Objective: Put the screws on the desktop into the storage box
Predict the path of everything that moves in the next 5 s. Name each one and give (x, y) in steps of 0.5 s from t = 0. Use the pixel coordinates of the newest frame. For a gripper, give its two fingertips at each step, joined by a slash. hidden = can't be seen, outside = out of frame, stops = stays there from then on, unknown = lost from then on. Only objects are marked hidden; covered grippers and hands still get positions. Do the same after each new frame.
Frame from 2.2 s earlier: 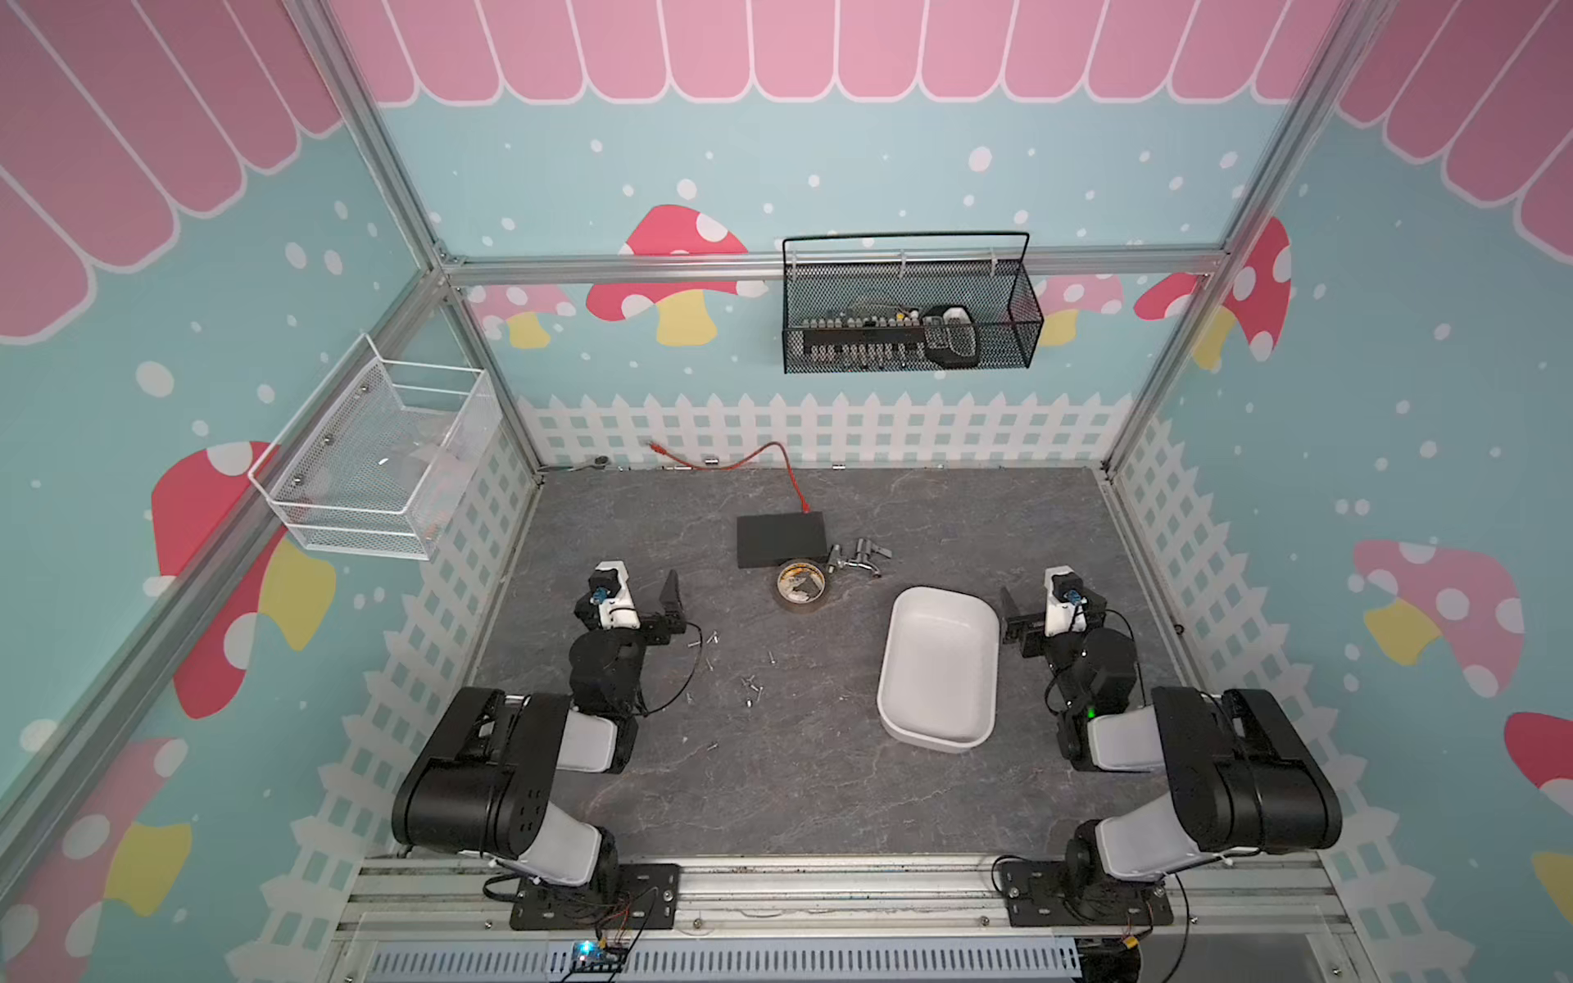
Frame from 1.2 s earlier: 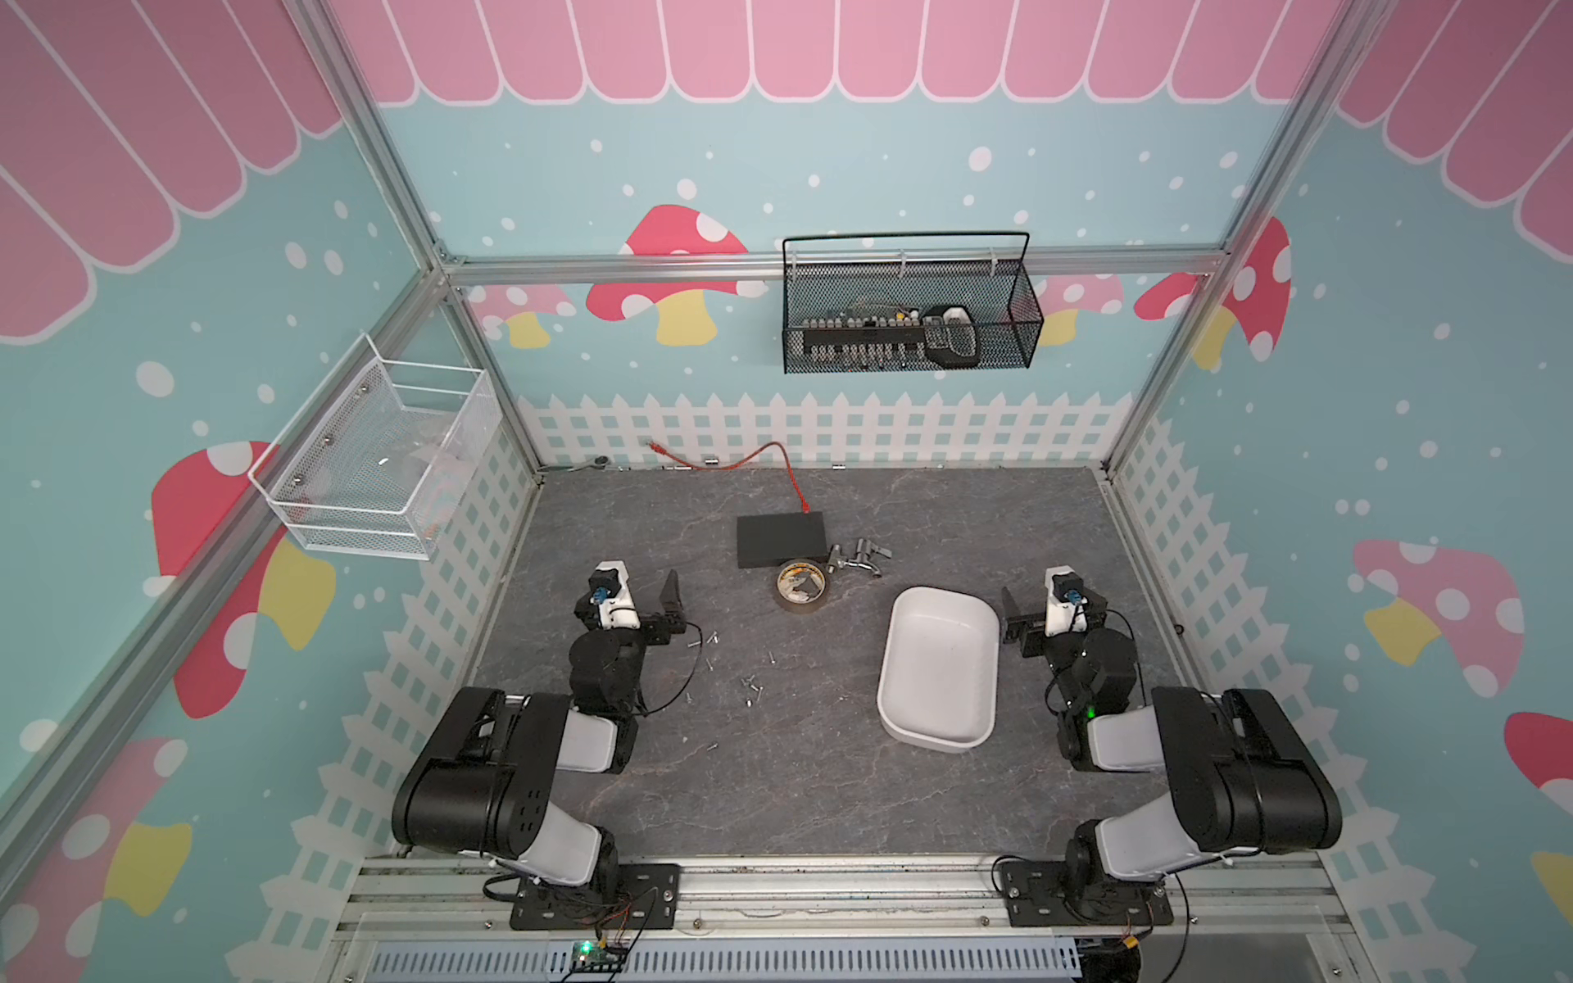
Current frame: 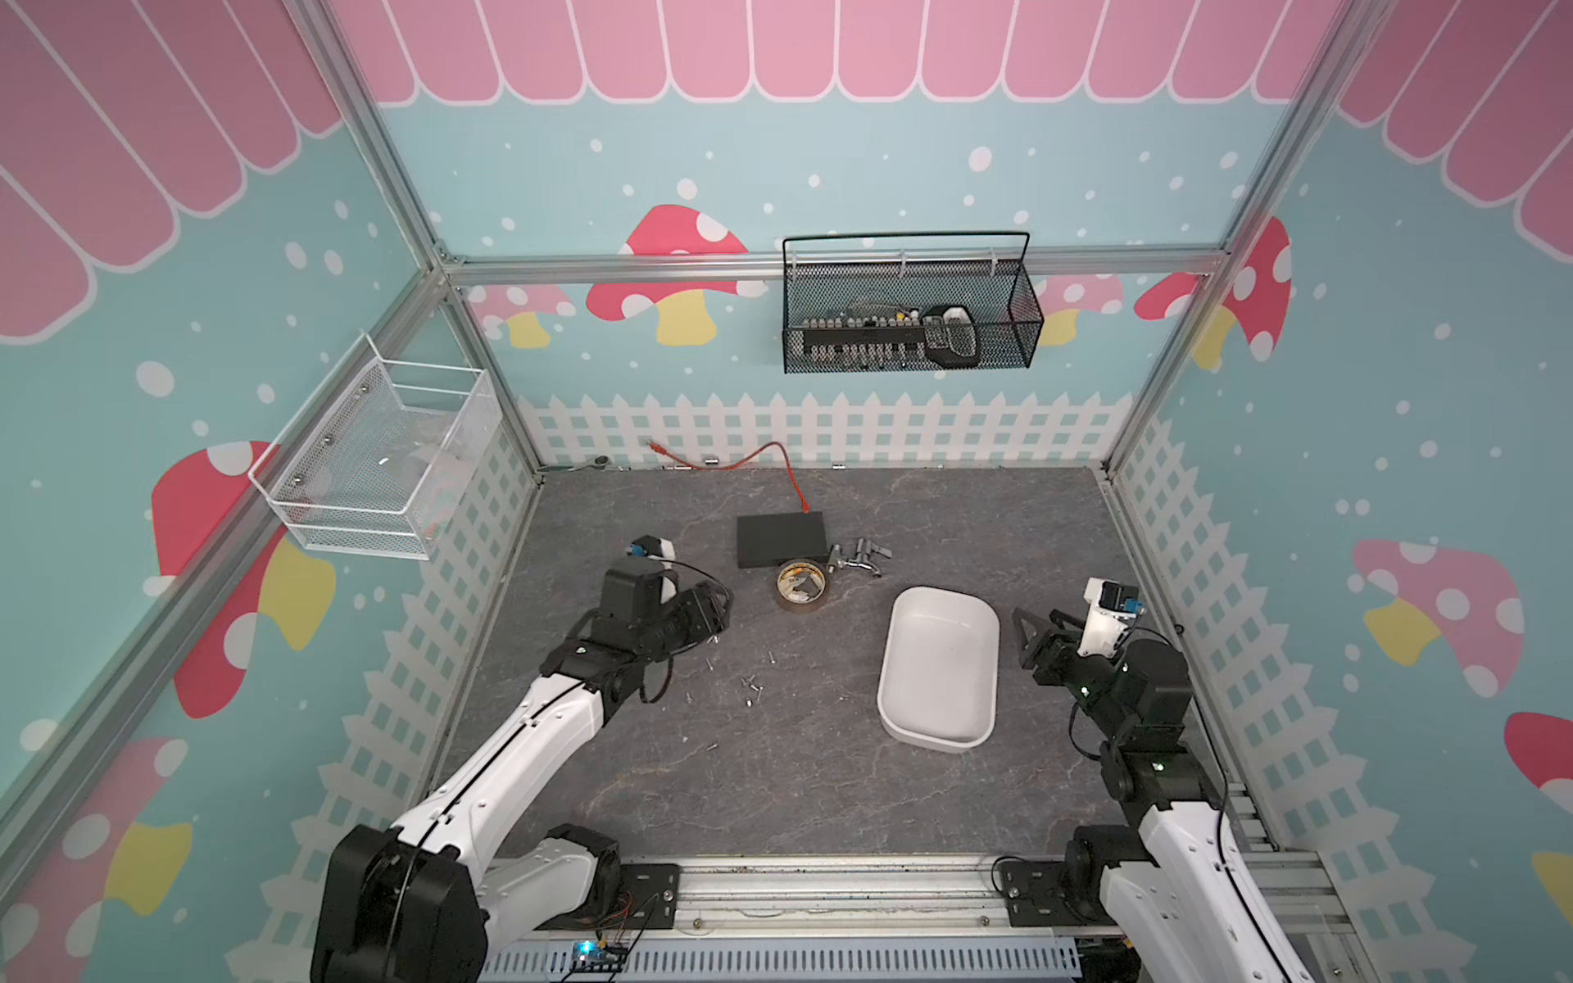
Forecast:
left gripper: (708, 585)/(730, 612) (721, 635)/(740, 660) (735, 686)/(750, 708) (735, 698)/(745, 713) (743, 702)/(754, 714) (750, 708)/(762, 715) (753, 702)/(765, 712) (757, 697)/(769, 708) (757, 695)/(770, 707) (745, 703)/(760, 715) (751, 709)/(764, 719)
right gripper: (1015, 617)/(1054, 609) (1009, 633)/(1045, 623) (1003, 649)/(1035, 636) stops

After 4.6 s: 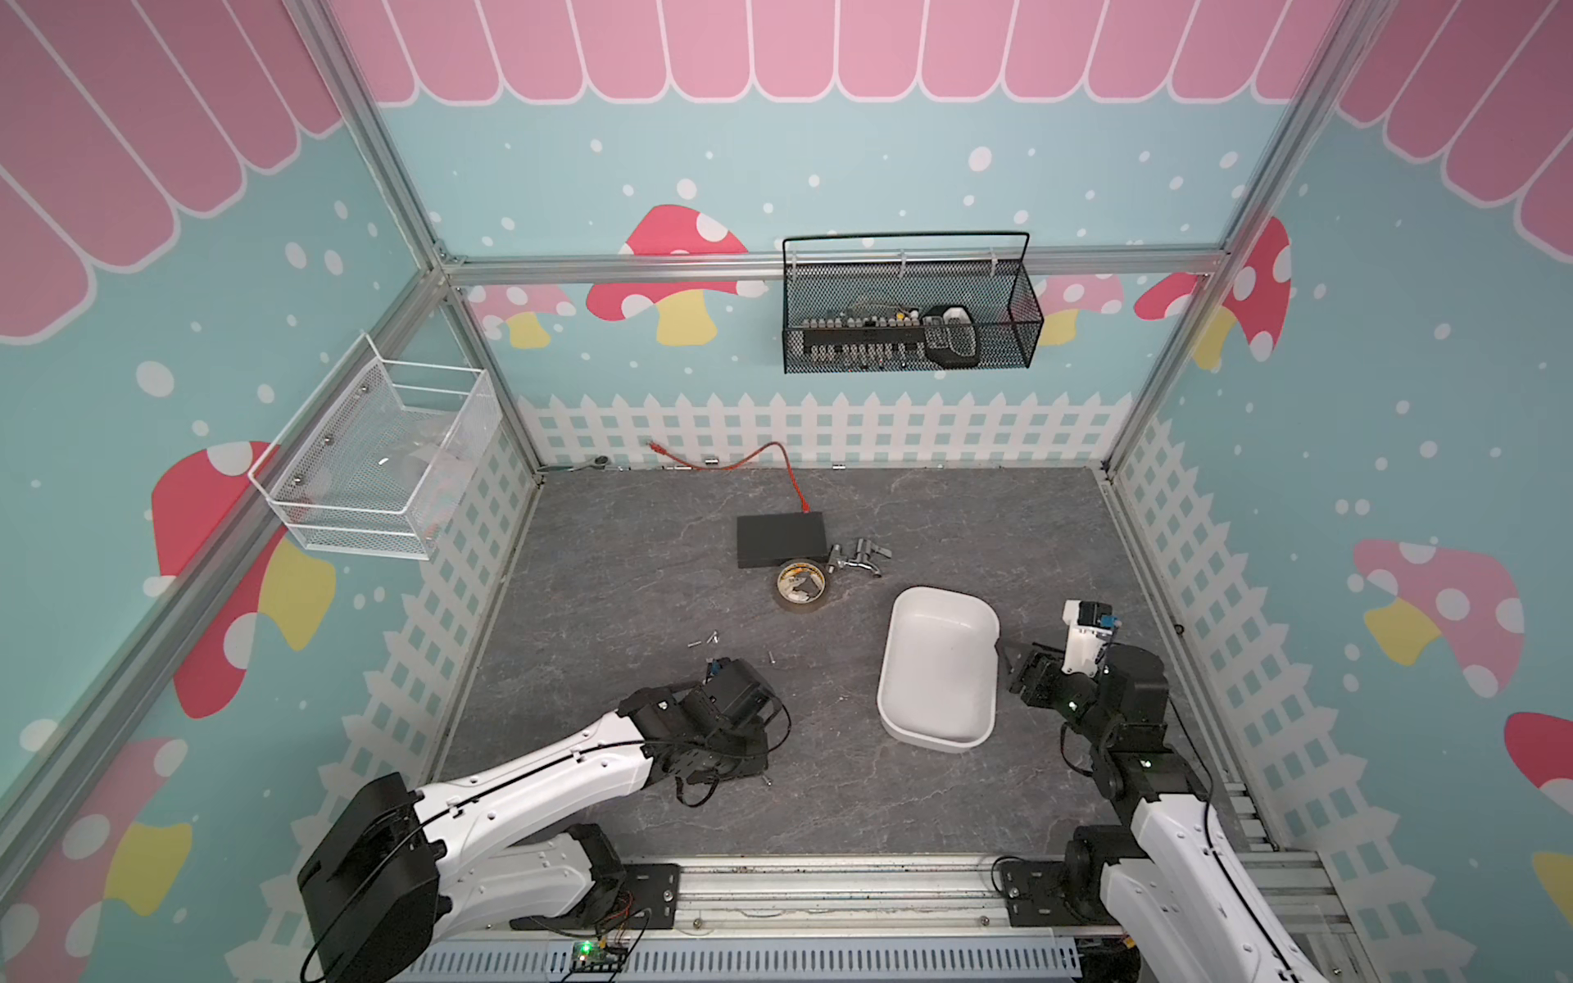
left gripper: (742, 705)/(757, 718) (753, 710)/(767, 719) (759, 715)/(772, 723) (757, 716)/(767, 723) (755, 717)/(762, 722) (760, 712)/(768, 717) (854, 661)/(859, 666) (921, 660)/(931, 665) (807, 645)/(819, 662) (705, 627)/(718, 652) (705, 624)/(716, 649)
right gripper: (1000, 651)/(1032, 641) (1000, 651)/(1032, 641) (1000, 651)/(1032, 641) (1000, 651)/(1032, 641) (1000, 651)/(1032, 641) (1000, 651)/(1032, 641) (1000, 651)/(1032, 641) (1000, 653)/(1032, 644) (924, 640)/(950, 624) (821, 639)/(837, 617) (767, 659)/(778, 645)

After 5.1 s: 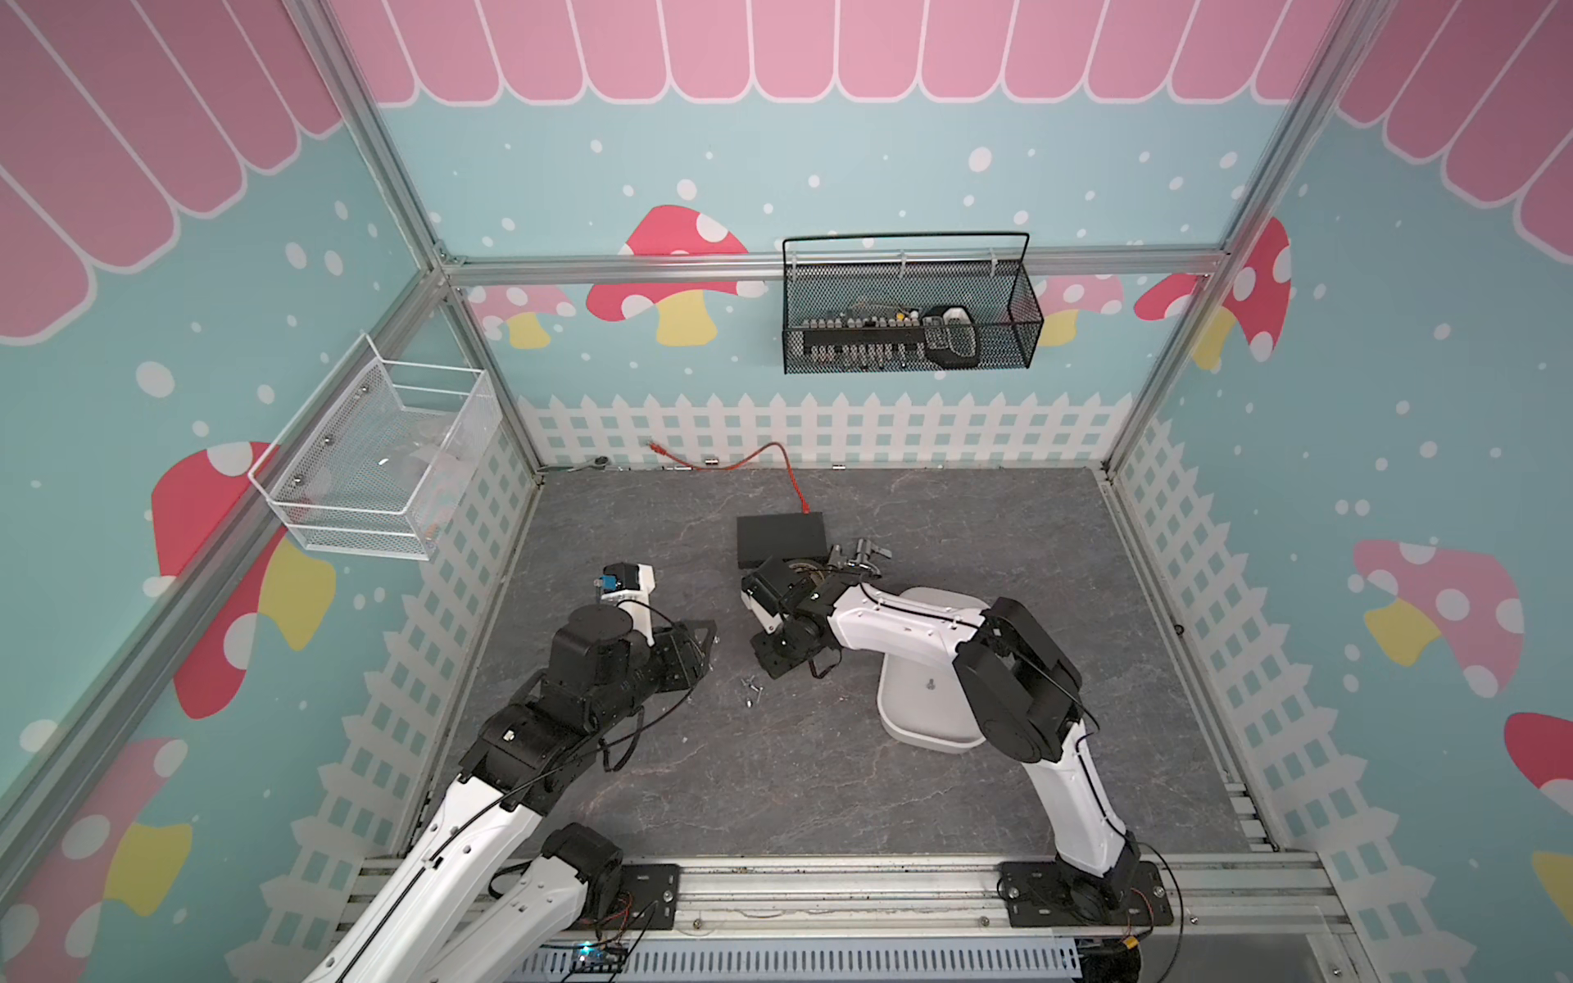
left gripper: (705, 624)/(715, 649) (705, 624)/(715, 649) (705, 624)/(715, 649) (708, 622)/(718, 646) (708, 622)/(718, 646) (708, 622)/(718, 646) (708, 622)/(718, 646) (708, 622)/(718, 646) (711, 630)/(723, 655) (702, 660)/(719, 674) (688, 686)/(708, 691)
right gripper: (762, 661)/(772, 649) (759, 668)/(772, 656) (759, 667)/(770, 656) (767, 660)/(777, 650) (765, 664)/(777, 655) (764, 664)/(775, 656) (765, 662)/(773, 656) (768, 658)/(773, 653) (853, 644)/(858, 639) (908, 657)/(915, 651) (912, 661)/(924, 649)

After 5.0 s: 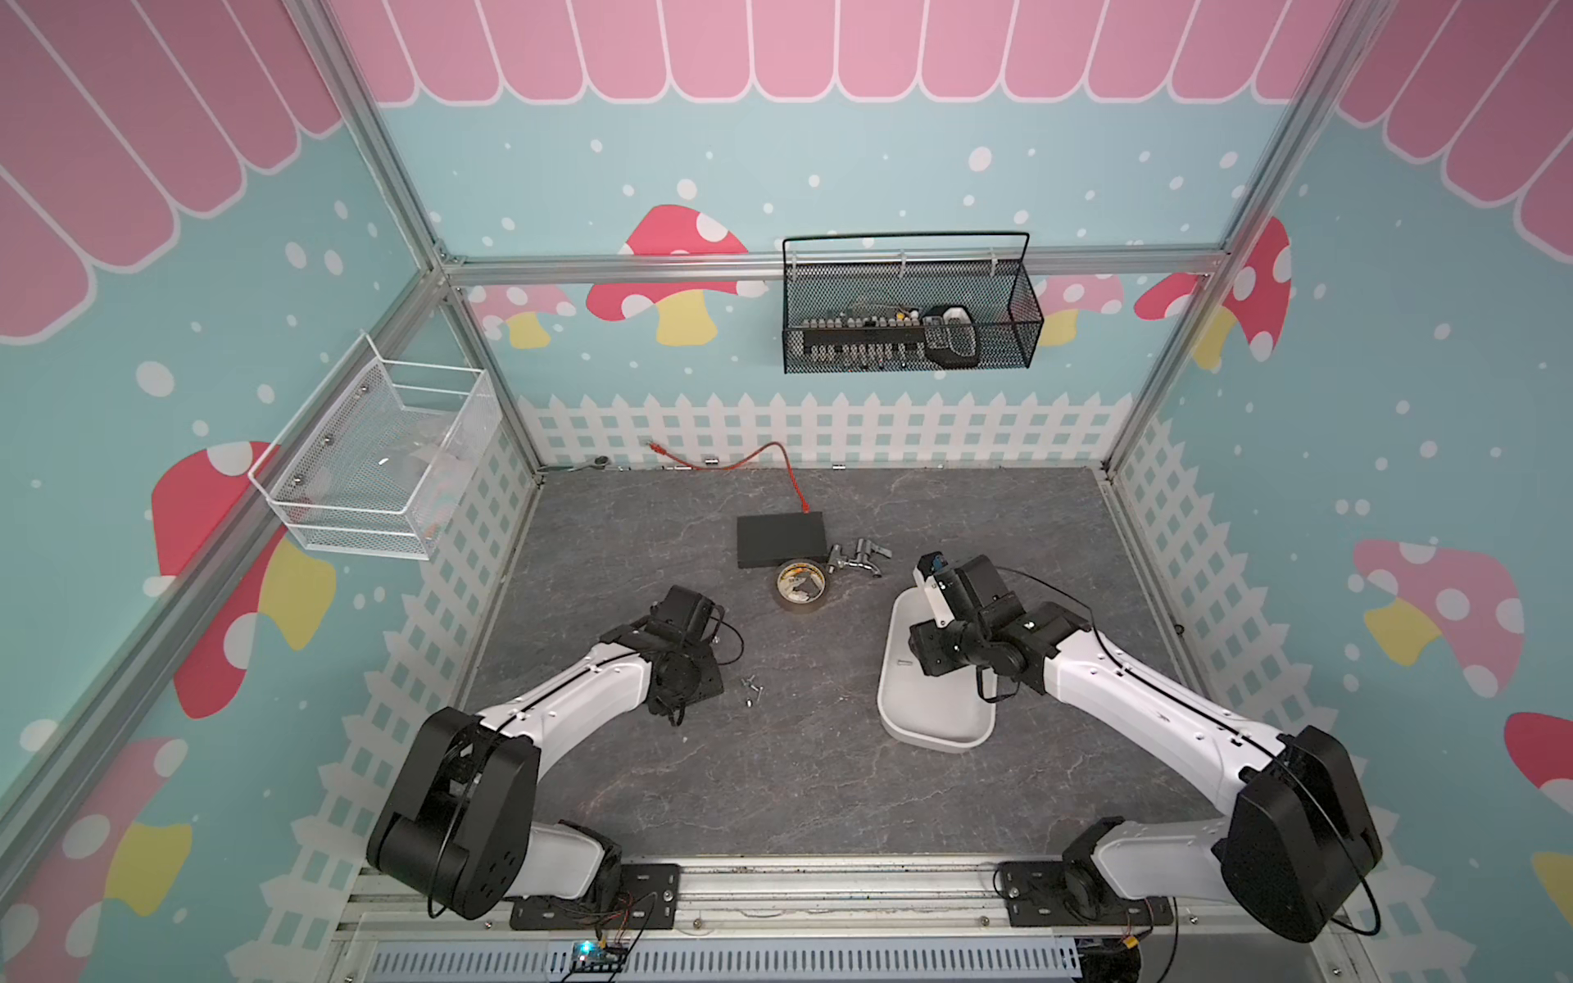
left gripper: (688, 686)/(708, 691) (683, 689)/(703, 694) (684, 691)/(703, 695) (688, 691)/(705, 695) (681, 683)/(696, 688) (683, 671)/(696, 676) (683, 672)/(693, 676) (718, 676)/(724, 680) (804, 684)/(808, 690) (897, 695)/(901, 703) (823, 650)/(831, 668)
right gripper: (912, 661)/(924, 649) (912, 659)/(924, 645) (912, 660)/(924, 645) (912, 661)/(924, 646) (912, 661)/(924, 646) (912, 661)/(924, 646) (912, 661)/(924, 646) (920, 656)/(933, 641) (941, 642)/(953, 627) (962, 630)/(975, 614) (916, 638)/(932, 619)

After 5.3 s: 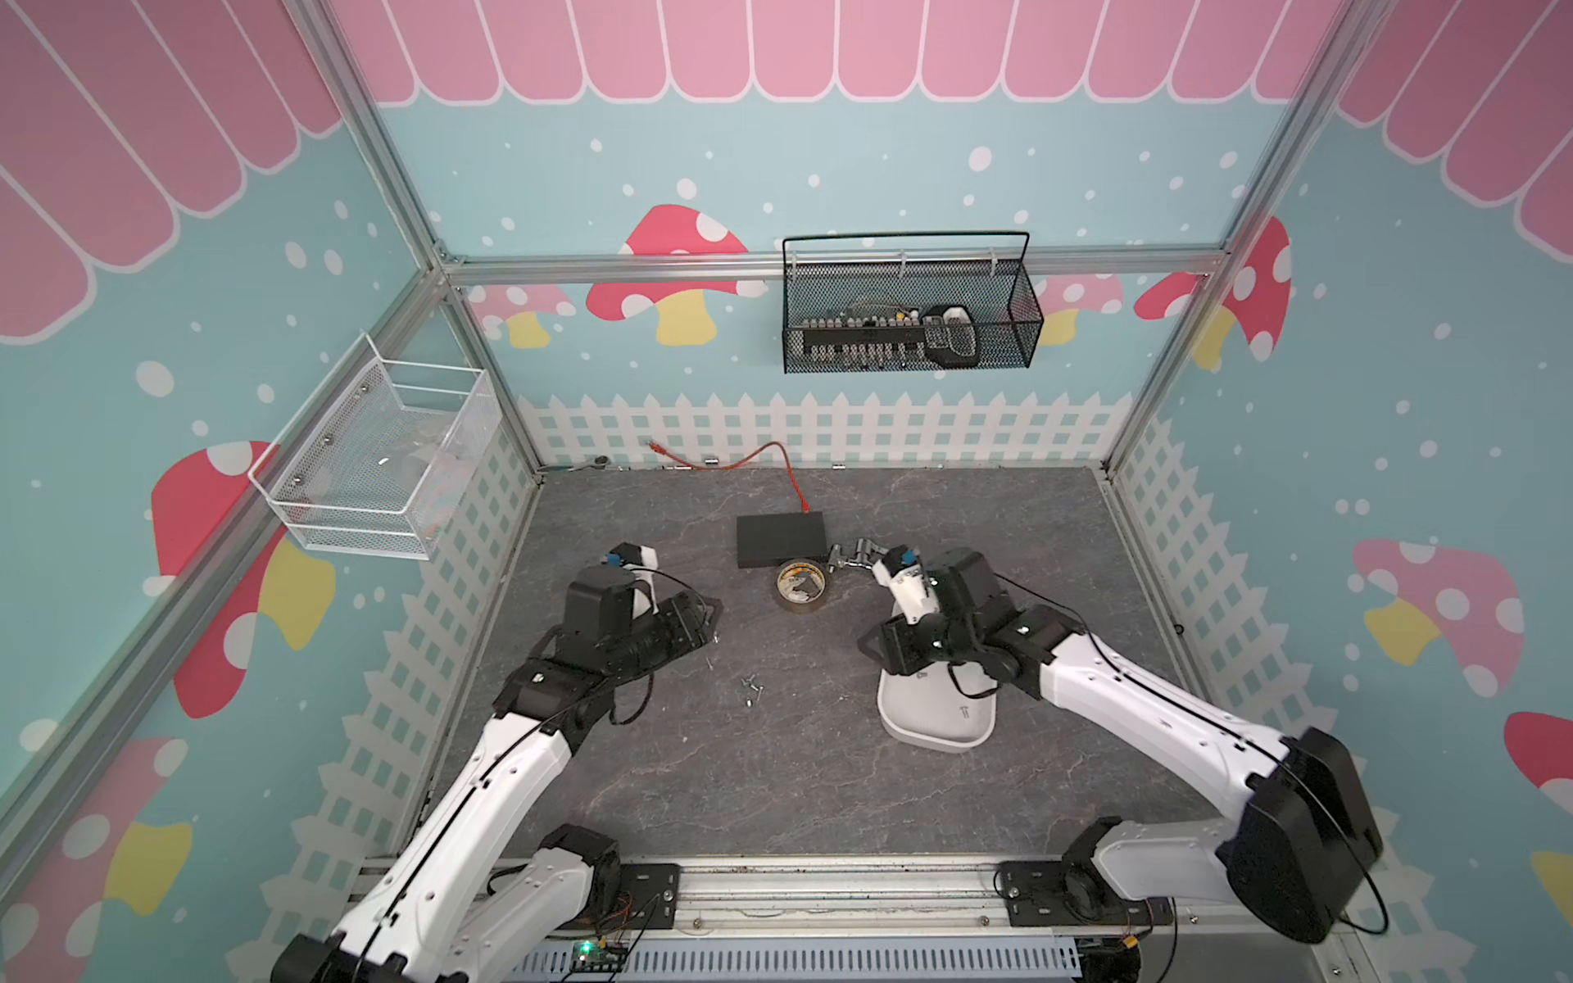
left gripper: (708, 597)/(718, 627) (693, 607)/(701, 639) (681, 614)/(688, 649) stops
right gripper: (860, 649)/(880, 629) (799, 676)/(813, 659) (750, 698)/(759, 684) (750, 700)/(759, 686) (750, 702)/(758, 689) (752, 701)/(760, 689) (766, 690)/(774, 680) (784, 688)/(792, 676) (759, 688)/(769, 678) (753, 692)/(761, 684) (752, 693)/(758, 688)

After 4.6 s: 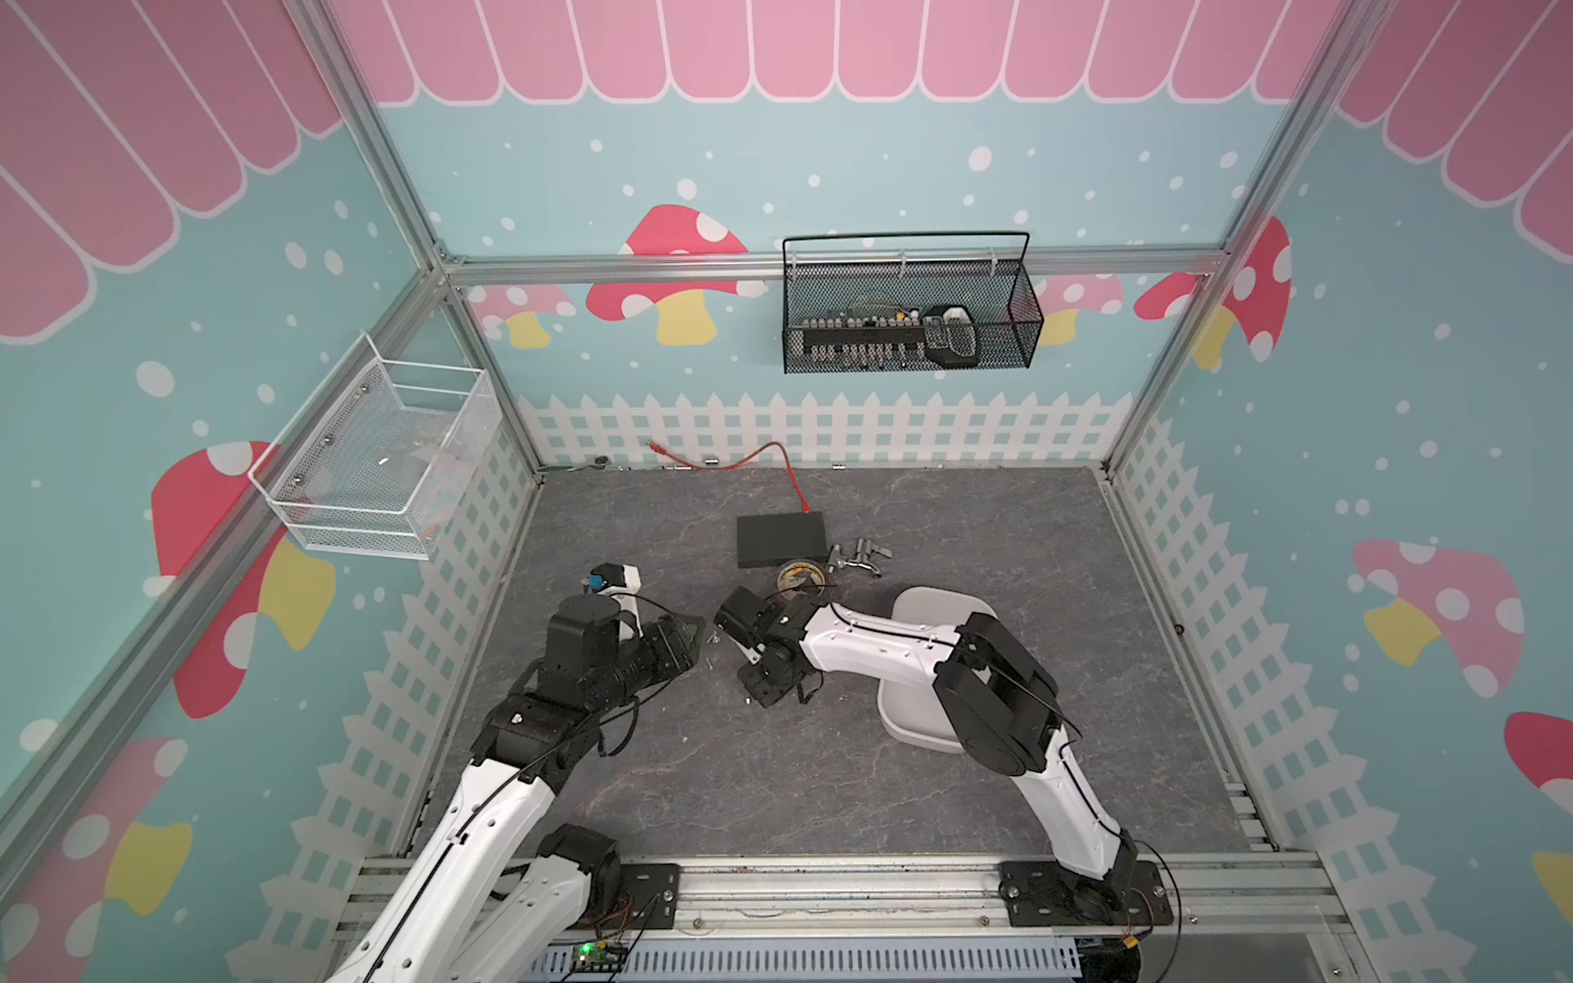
right gripper: (752, 693)/(759, 686) (752, 693)/(757, 688) (797, 670)/(802, 664) (808, 661)/(814, 653) (777, 665)/(786, 655) (768, 663)/(778, 654) stops

